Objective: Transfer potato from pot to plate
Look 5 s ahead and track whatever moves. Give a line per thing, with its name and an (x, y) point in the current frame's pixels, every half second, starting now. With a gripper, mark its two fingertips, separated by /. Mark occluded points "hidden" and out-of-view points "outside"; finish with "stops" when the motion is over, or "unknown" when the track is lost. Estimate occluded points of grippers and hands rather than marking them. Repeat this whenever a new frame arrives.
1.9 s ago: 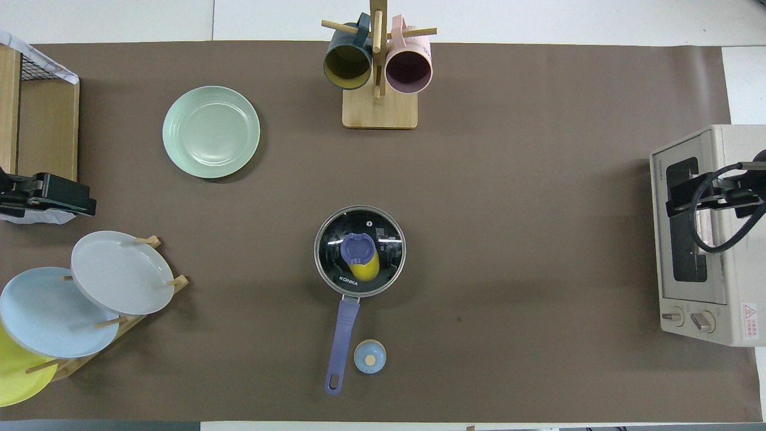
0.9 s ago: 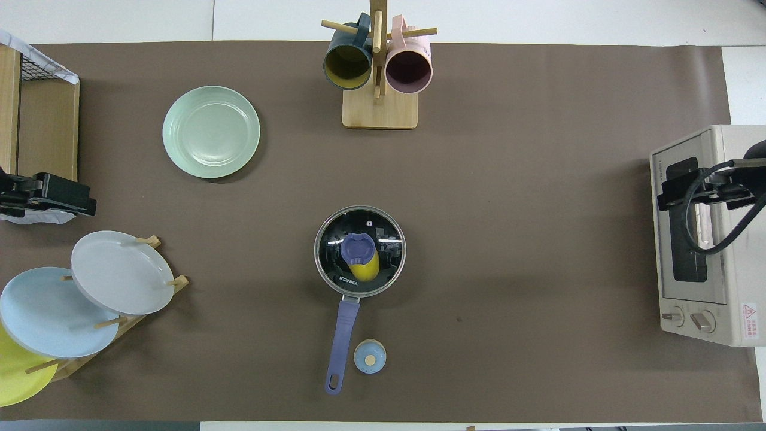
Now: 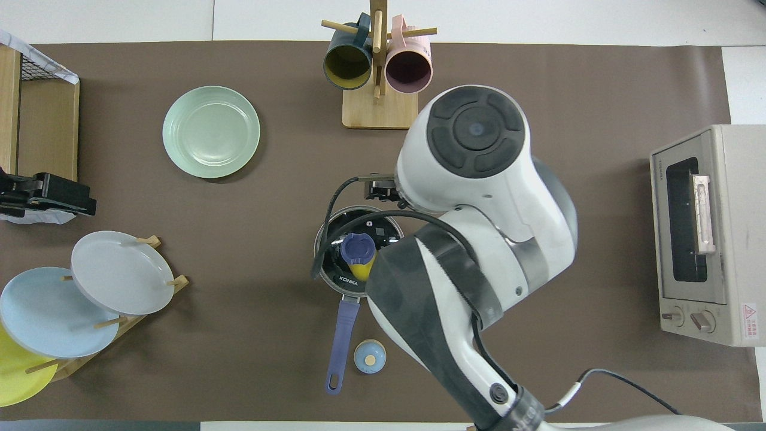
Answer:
glass lid with blue knob: (360, 250) (360, 250) hidden hidden (360, 250) (360, 250) (360, 250) (405, 211) (518, 162) (550, 173) (552, 178)
robot's left gripper: (87, 206)/(20, 208) (87, 206)/(20, 208) (87, 206)/(20, 208) (87, 206)/(20, 208) (88, 206)/(21, 208) (92, 207)/(24, 209) (91, 209)/(24, 210) (94, 210)/(26, 211) (159, 196)/(91, 203) (304, 221)/(246, 236) (379, 242)/(334, 261)
robot's right gripper: (444, 198)/(388, 196) (386, 218)/(336, 216) (377, 232)/(328, 231) (376, 242)/(329, 242) (380, 245)/(333, 248) (377, 246)/(338, 249) (374, 246)/(342, 248) (417, 200)/(382, 205) (541, 148)/(508, 157) (573, 163)/(543, 170) (571, 168)/(542, 175)

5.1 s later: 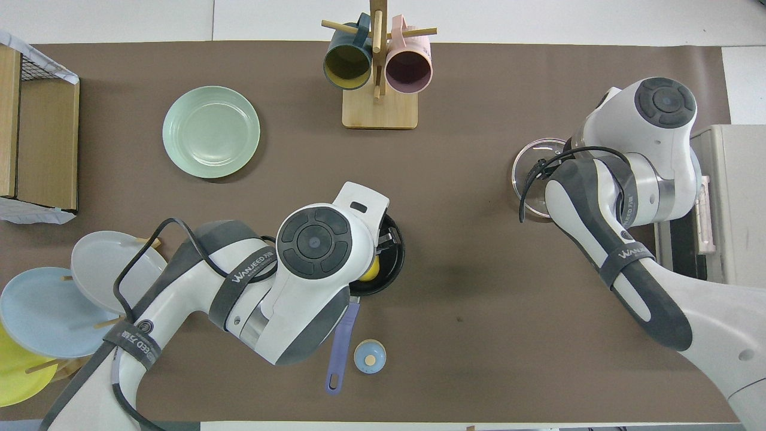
yellow potato: (361, 257) (361, 257) hidden hidden hidden hidden hidden hidden (203, 152) (186, 122) (197, 123)
robot's left gripper: (380, 242)/(334, 260) (375, 249)/(332, 264) (388, 259)/(346, 272) (387, 262)/(346, 275) (387, 265)/(347, 277) (383, 266)/(353, 275) (378, 266)/(357, 272) (365, 244)/(343, 252) (251, 178)/(224, 188) (188, 131)/(163, 134) (205, 139)/(184, 135)
robot's right gripper: (571, 168)/(542, 175) (584, 159)/(541, 169) (666, 166)/(610, 175) (724, 182)/(658, 191) (729, 200)/(665, 206) (743, 202)/(677, 207) stops

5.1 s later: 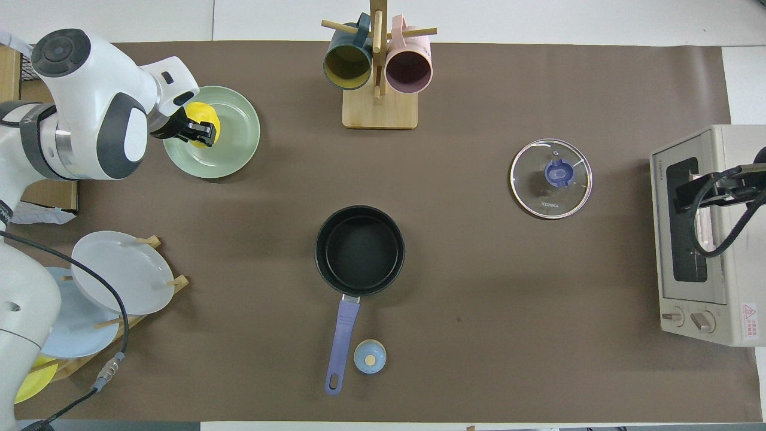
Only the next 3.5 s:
robot's left gripper: (207, 139)/(186, 135) (209, 142)/(188, 138) (209, 141)/(177, 134) (143, 115)/(92, 112) (64, 161)/outside (85, 200)/(19, 204) (64, 203)/outside (73, 205)/(3, 204)

